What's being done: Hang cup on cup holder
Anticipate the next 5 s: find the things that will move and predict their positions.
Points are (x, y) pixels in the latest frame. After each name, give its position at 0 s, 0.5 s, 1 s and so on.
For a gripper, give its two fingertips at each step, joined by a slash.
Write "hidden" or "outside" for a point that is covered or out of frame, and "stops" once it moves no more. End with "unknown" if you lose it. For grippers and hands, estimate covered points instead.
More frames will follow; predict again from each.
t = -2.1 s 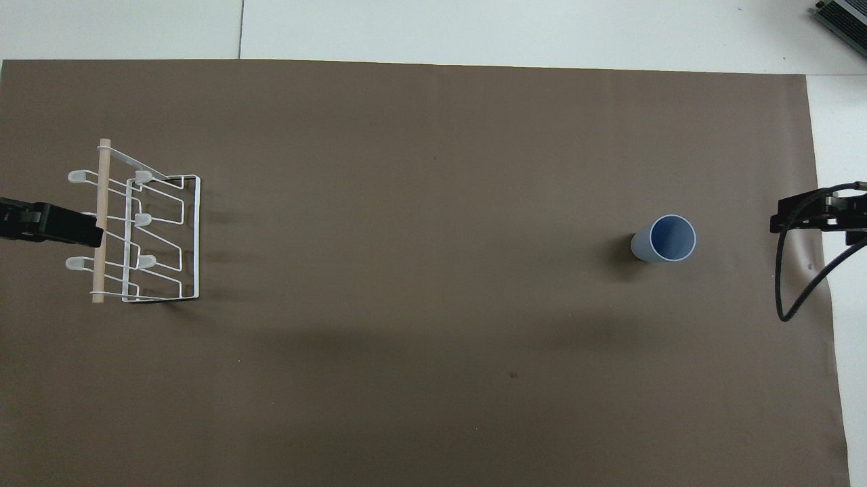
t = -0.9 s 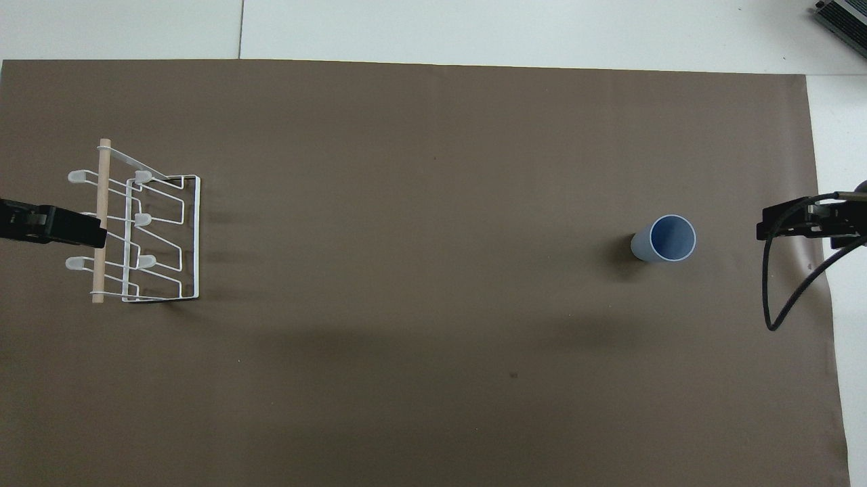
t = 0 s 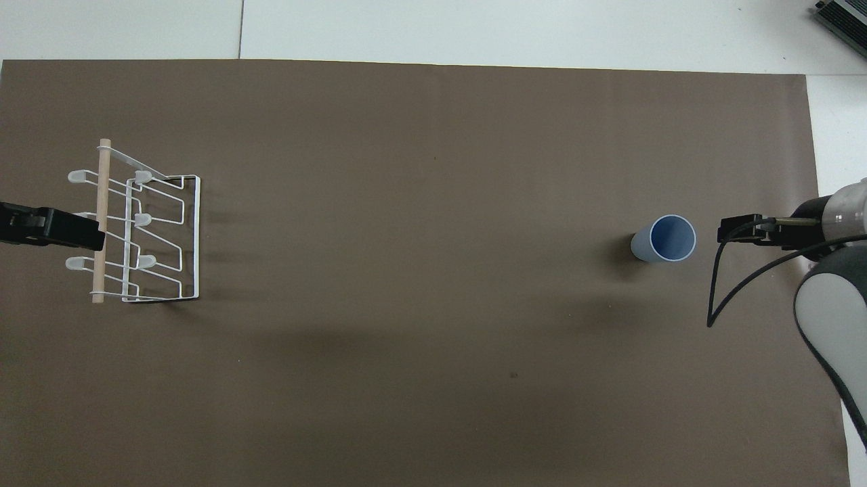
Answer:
blue plastic cup: (665, 239) (665, 239) (665, 239) (665, 239) (666, 240) (671, 245) (671, 244) (652, 237) (627, 231) (595, 226) (534, 216)
robot's left gripper: (93, 242)/(16, 237) (93, 242)/(15, 237) (93, 242)/(15, 237) (93, 242)/(15, 237) (93, 242)/(15, 237) (93, 242)/(15, 237) (93, 242)/(15, 237) (93, 242)/(15, 237) (93, 243)/(15, 237) (117, 247)/(42, 255) (177, 221)/(126, 266)
robot's right gripper: (783, 242)/(722, 235) (737, 247)/(683, 245) (727, 247)/(675, 249) (720, 244)/(669, 246) (716, 247)/(669, 247) (692, 247)/(685, 247) (690, 246)/(686, 246) (670, 239)/(666, 238) (632, 232)/(629, 232) (580, 223)/(578, 222) (528, 223)/(527, 222)

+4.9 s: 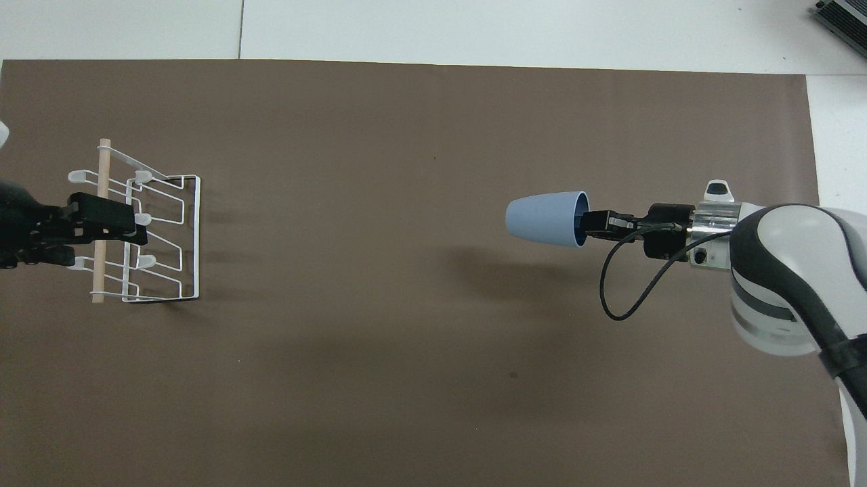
blue plastic cup: (549, 219) (466, 200) (385, 204) (367, 208) (344, 227) (337, 233) (343, 231) (339, 229) (315, 219) (271, 217) (204, 198)
robot's left gripper: (167, 224)/(111, 262) (211, 198)/(189, 267) (288, 173)/(284, 248) (304, 177)/(295, 247) (324, 180)/(312, 250) (329, 191)/(318, 243) (329, 191)/(318, 243) (323, 188)/(313, 240) (296, 179)/(285, 230) (251, 181)/(230, 224) (189, 174)/(153, 207)
robot's right gripper: (538, 225)/(537, 224) (477, 211)/(476, 209) (395, 213)/(394, 211) (373, 224)/(372, 222) (359, 237)/(357, 235) (358, 239)/(356, 237) (358, 240)/(356, 238) (380, 250)/(358, 235) (402, 242)/(370, 229) (477, 195)/(435, 200) (574, 164)/(530, 186)

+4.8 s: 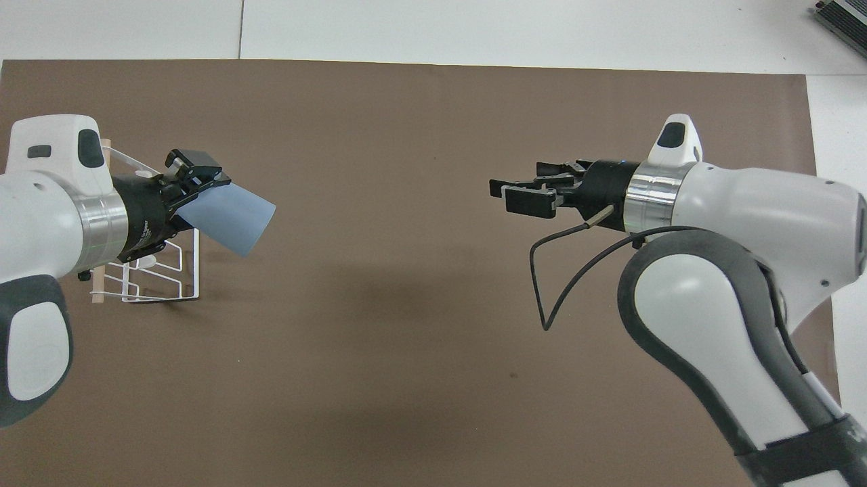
blue plastic cup: (226, 215) (178, 178) (136, 146) (133, 149) (141, 164) (146, 172) (160, 180) stops
robot's left gripper: (218, 179)/(190, 218) (161, 150)/(117, 177) (132, 110)/(80, 127) (127, 113)/(76, 129) (139, 135)/(90, 150) (143, 148)/(96, 162) (154, 150)/(93, 167) (158, 146)/(97, 162) (195, 142)/(135, 167) (173, 158)/(104, 181) (144, 206)/(71, 209)
robot's right gripper: (530, 172)/(488, 188) (618, 179)/(572, 202) (705, 185)/(648, 199) (759, 190)/(690, 193) (759, 202)/(691, 191) (754, 204)/(686, 192) stops

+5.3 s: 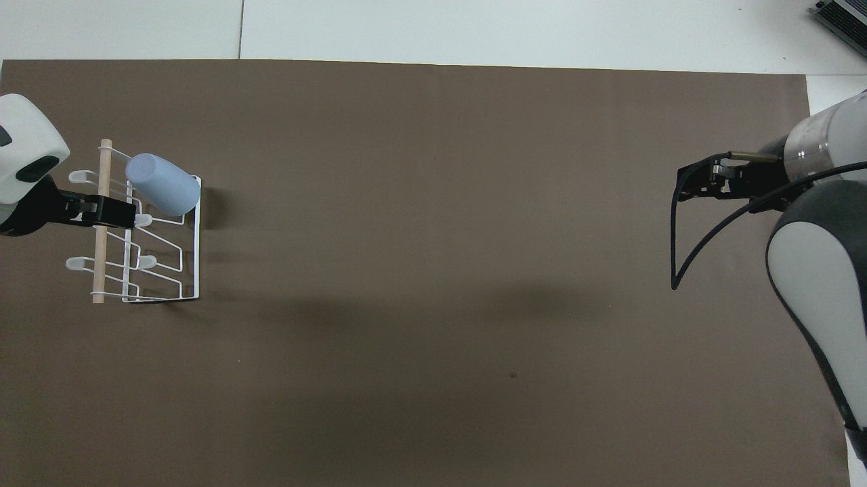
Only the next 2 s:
robot's left gripper: (123, 222)/(49, 215) (113, 226)/(37, 220) (109, 223)/(34, 218) (110, 232)/(36, 227) (111, 235)/(37, 230)

